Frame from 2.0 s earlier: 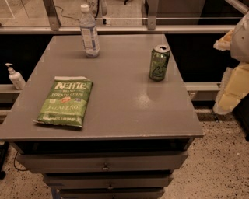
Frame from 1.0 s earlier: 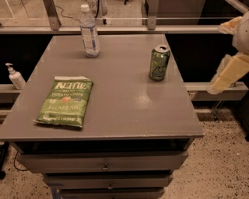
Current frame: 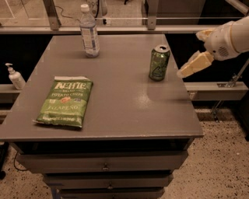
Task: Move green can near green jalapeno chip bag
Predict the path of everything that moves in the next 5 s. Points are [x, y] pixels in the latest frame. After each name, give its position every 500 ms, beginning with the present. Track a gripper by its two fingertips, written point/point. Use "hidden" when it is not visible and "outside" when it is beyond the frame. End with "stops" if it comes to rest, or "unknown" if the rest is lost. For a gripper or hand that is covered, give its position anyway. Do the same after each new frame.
green soda can: [159, 63] [159, 63] [159, 63] [156, 63] [149, 59] [146, 60] [141, 61] [128, 64] [119, 64] [112, 65] [109, 65]
robot gripper: [179, 74]/[198, 35] [166, 76]/[183, 43] [155, 77]/[169, 49] [150, 71]/[161, 54] [143, 65]/[154, 51] [140, 65]/[151, 51] [135, 66]/[146, 52] [123, 69]/[133, 55] [113, 69]/[123, 56] [107, 69]/[116, 56] [103, 70]/[113, 57]

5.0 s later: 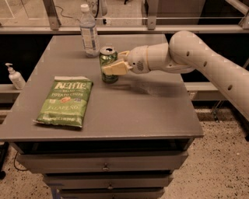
green soda can: [109, 65] [109, 65] [109, 65] [106, 65] [96, 66] [87, 67] [82, 73] [87, 72] [91, 72] stops
robot gripper: [103, 70]/[113, 57] [103, 70]/[113, 57] [103, 70]/[113, 57] [100, 72]/[110, 57] [90, 77]/[101, 58] [80, 83]/[91, 59] [75, 86]/[86, 61] [79, 85]/[91, 60] [82, 85]/[95, 59] [88, 84]/[101, 58] [93, 83]/[107, 55]

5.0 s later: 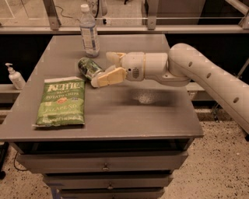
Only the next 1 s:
robot gripper: [93, 83]/[107, 55] [110, 79]/[123, 48] [141, 72]/[151, 37]

